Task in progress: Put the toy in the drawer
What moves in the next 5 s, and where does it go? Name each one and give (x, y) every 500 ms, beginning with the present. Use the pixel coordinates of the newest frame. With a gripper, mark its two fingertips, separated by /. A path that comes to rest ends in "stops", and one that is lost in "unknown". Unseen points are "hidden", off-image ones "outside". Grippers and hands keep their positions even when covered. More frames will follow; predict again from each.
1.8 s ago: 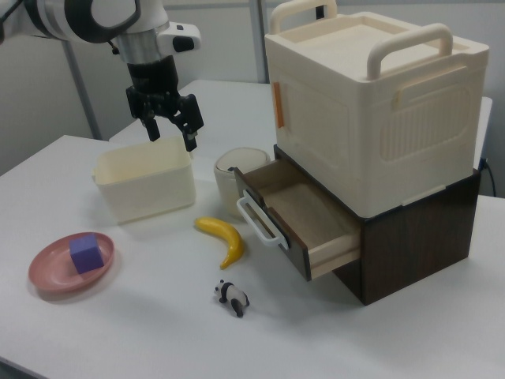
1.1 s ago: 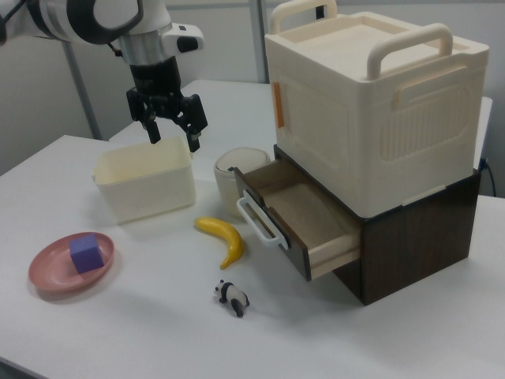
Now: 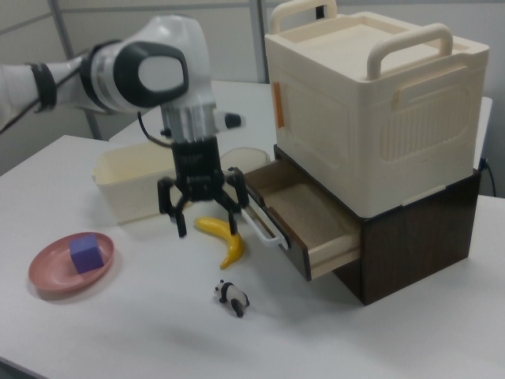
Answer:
panda toy: (232, 297) (232, 297) (233, 296) (235, 295) (237, 294) (238, 293) (238, 291) (236, 273) (205, 234) (212, 194) (247, 182)
gripper: (234, 234)/(187, 237) (253, 278)/(210, 285) (248, 282)/(209, 290) (249, 284)/(212, 292) (249, 291)/(221, 298) (245, 293)/(232, 296) (246, 292)/(232, 296) (245, 275)/(232, 279) (208, 239)/(195, 243) (216, 188)/(203, 189) (259, 180)/(245, 179)

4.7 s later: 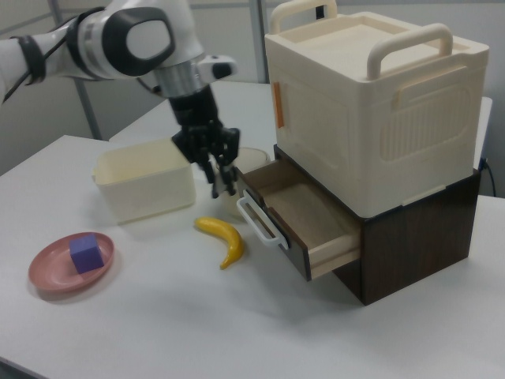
panda toy: (221, 181) (262, 182) (288, 189) (303, 199) (318, 210) stops
gripper: (229, 182)/(215, 182) (273, 181)/(259, 180) (302, 192)/(290, 189) (310, 189)/(282, 183) (298, 177)/(268, 165) (237, 160)/(212, 144) (208, 144)/(182, 130) (202, 143)/(177, 129) (201, 143)/(172, 132) stops

